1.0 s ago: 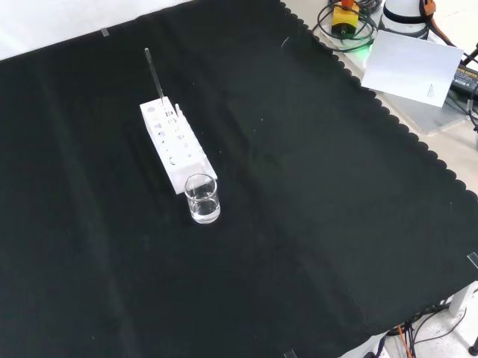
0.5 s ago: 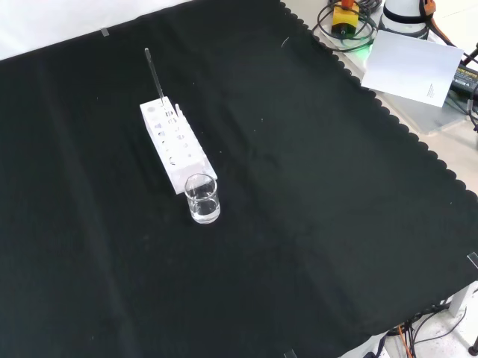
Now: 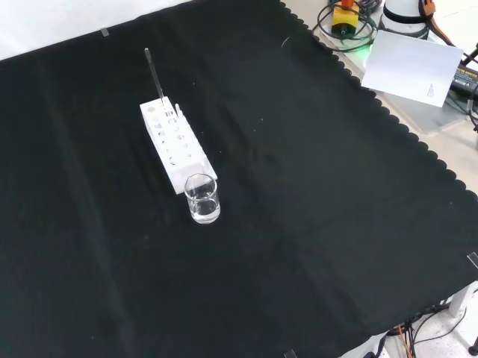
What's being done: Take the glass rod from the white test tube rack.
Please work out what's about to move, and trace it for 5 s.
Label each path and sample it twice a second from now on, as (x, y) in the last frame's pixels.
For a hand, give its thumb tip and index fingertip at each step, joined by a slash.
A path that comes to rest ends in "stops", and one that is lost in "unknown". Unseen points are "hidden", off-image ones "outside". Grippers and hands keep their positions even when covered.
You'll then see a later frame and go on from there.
robot hand: outside outside outside (182, 4)/(137, 0) (178, 7)/(133, 3) (172, 13)/(128, 7) (164, 22)/(123, 16) (153, 34)/(117, 31) (158, 42)/(125, 39) (158, 56)/(128, 54) (155, 61)/(129, 60)

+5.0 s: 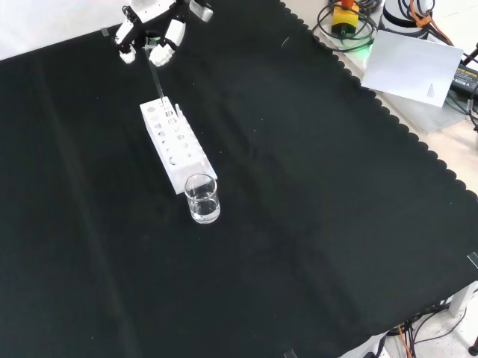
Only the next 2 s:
glass rod: (158, 87) (157, 87) (155, 90) (157, 87) (155, 66)
robot hand: (155, 61)/(129, 60) (154, 60)/(136, 61) (149, 64)/(137, 66) (154, 60)/(143, 60) (156, 39)/(145, 37)

